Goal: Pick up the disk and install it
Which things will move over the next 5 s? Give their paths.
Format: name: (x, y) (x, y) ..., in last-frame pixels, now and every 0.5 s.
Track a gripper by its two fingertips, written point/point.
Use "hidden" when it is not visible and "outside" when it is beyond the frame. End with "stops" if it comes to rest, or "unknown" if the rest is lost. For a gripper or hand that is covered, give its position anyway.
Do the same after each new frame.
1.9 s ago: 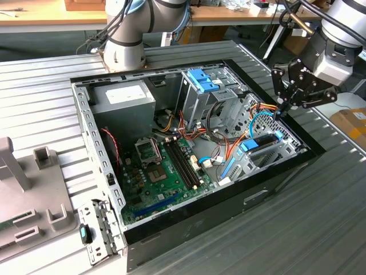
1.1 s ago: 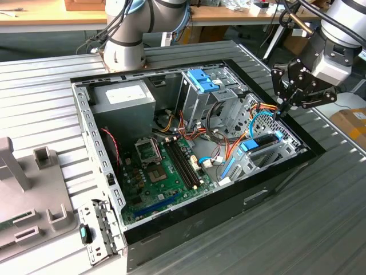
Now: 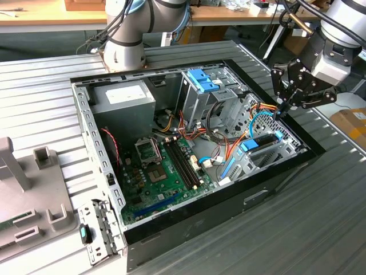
multicolored power cable: (252, 121) (252, 121) (252, 121) (252, 121) (251, 122) (251, 122) (250, 123) (250, 124) (248, 125) (248, 125) (246, 127)
gripper: (281, 111)/(284, 112) (281, 111)/(284, 112) (281, 111)/(284, 112) (281, 111)/(284, 112) (281, 111)/(284, 112) (281, 111)/(284, 113) (281, 113)/(284, 114) (279, 115)/(282, 117) (278, 116)/(280, 118) (277, 117)/(279, 118) (273, 118)/(276, 120)

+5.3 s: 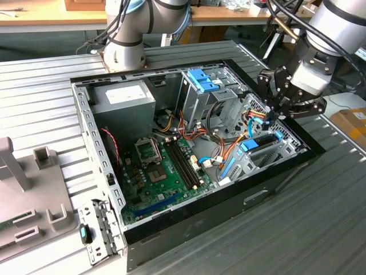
gripper: (271, 119)/(273, 121) (270, 120)/(272, 122) (270, 120)/(272, 122) (270, 121)/(273, 123) (271, 122)/(273, 124) (271, 123)/(273, 125) (270, 121)/(272, 123) (270, 122)/(272, 124) (271, 124)/(273, 126) stops

